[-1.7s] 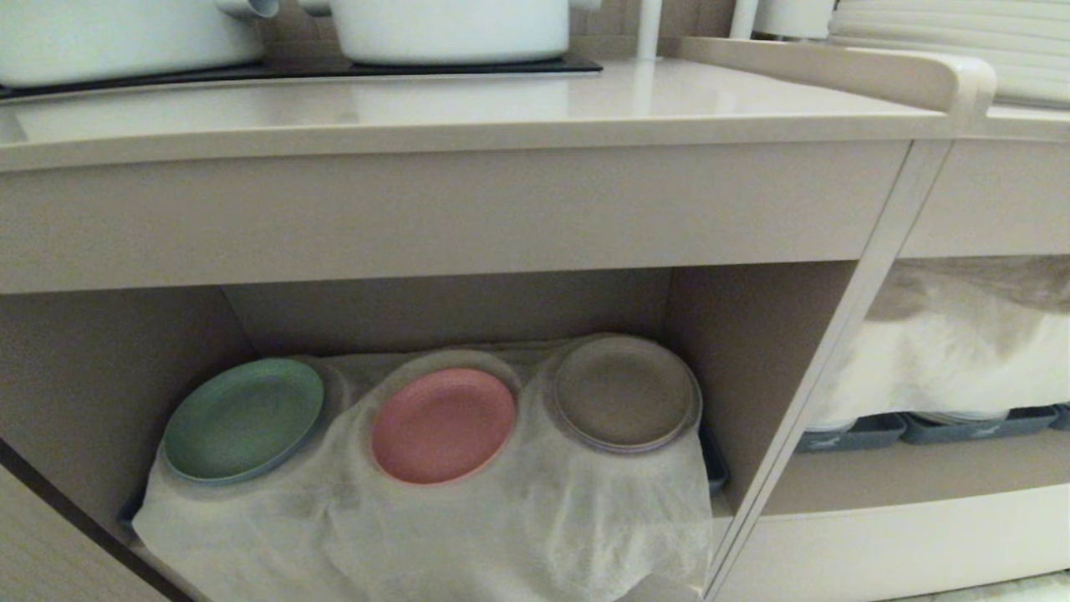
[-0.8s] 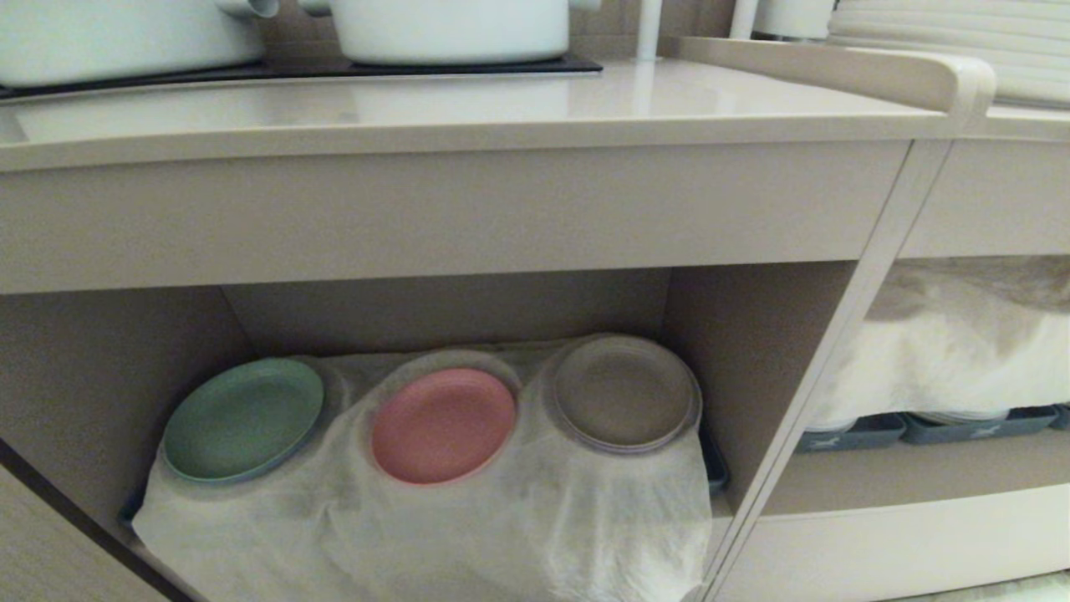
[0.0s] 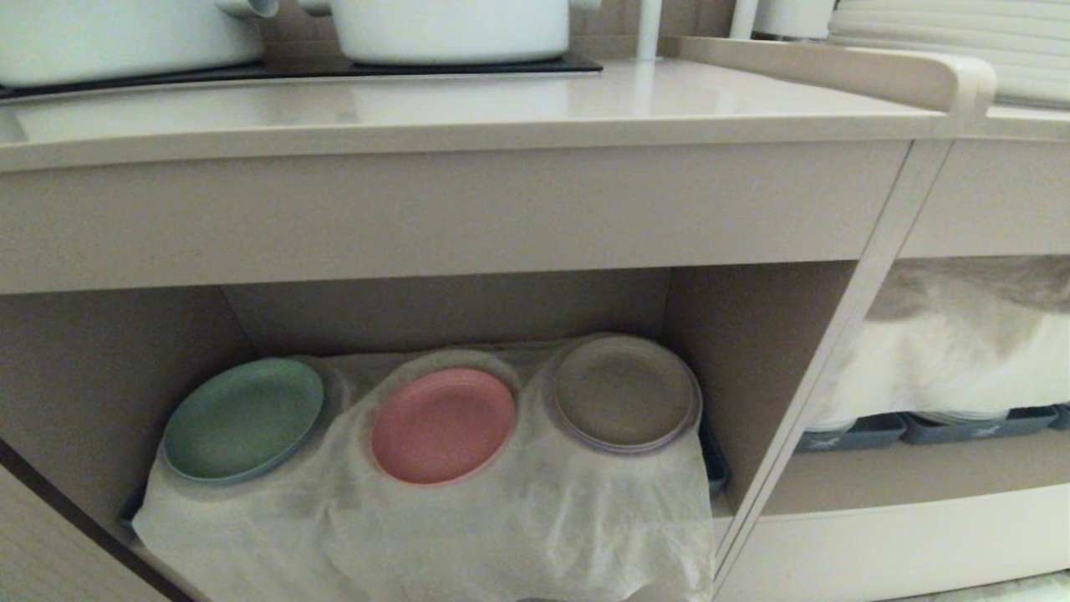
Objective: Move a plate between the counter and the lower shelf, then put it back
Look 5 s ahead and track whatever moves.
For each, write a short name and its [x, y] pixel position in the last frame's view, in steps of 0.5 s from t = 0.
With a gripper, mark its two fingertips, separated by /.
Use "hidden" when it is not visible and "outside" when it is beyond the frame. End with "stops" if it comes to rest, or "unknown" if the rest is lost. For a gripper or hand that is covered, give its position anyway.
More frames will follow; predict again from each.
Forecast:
robot's left gripper: outside outside outside outside [252, 545]/[254, 545] [318, 518]/[321, 518] [335, 514]/[337, 514] [345, 506]/[347, 507] stops

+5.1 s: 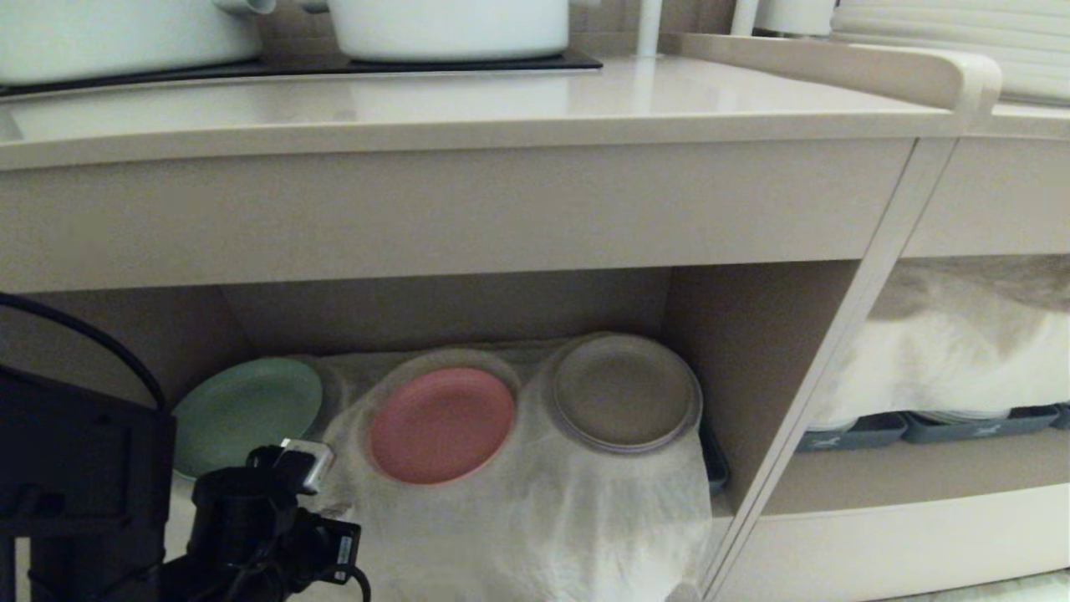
robot's left gripper: [346, 509]/[349, 510] [335, 526]/[337, 526] [325, 525]/[327, 526] [321, 525]/[324, 525] [321, 511]/[324, 511] [337, 506]/[340, 505] [338, 508]/[340, 507] [356, 489]/[358, 488] [369, 475]/[376, 472] [354, 477]/[402, 453] [356, 470]/[418, 440]

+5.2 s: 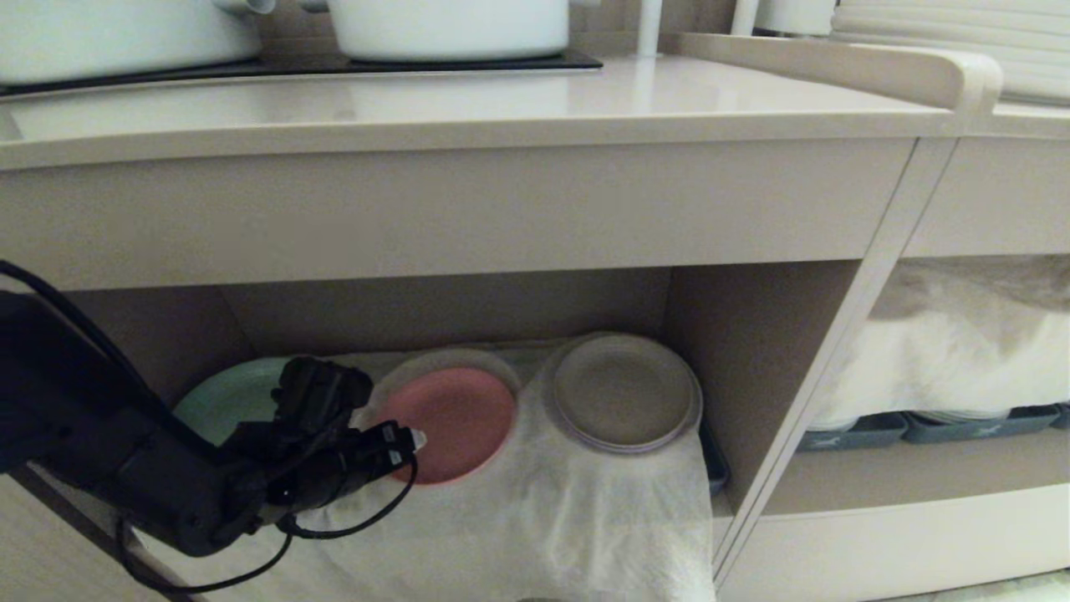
pink plate: [443, 426] [443, 426] [443, 426] [451, 428] [464, 429] [477, 431] [475, 434] [459, 454] [438, 471] [421, 484] [405, 509]
robot's left gripper: [360, 470]/[424, 438] [368, 477]/[433, 444] [379, 465]/[444, 431] [382, 462]/[447, 428] [391, 454]/[441, 429] [411, 446]/[414, 445] [407, 450]/[410, 448] [389, 475]/[392, 474] [366, 491]/[369, 490] [344, 498]/[347, 496] [321, 528]/[324, 527]

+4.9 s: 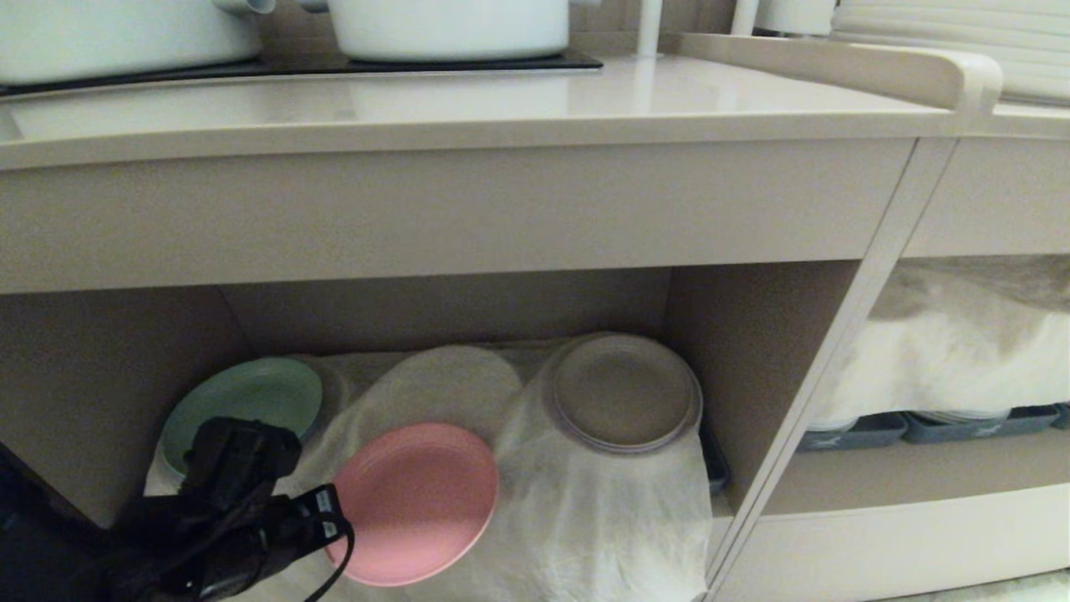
pink plate: [410, 503] [391, 526] [368, 555] [352, 575] [343, 586] [336, 594] [333, 600] [333, 600] [334, 600] stops
robot's left gripper: [328, 520]/[330, 519] [301, 545]/[304, 543] [273, 570]/[276, 568] [243, 595]/[247, 594] outside outside outside stops

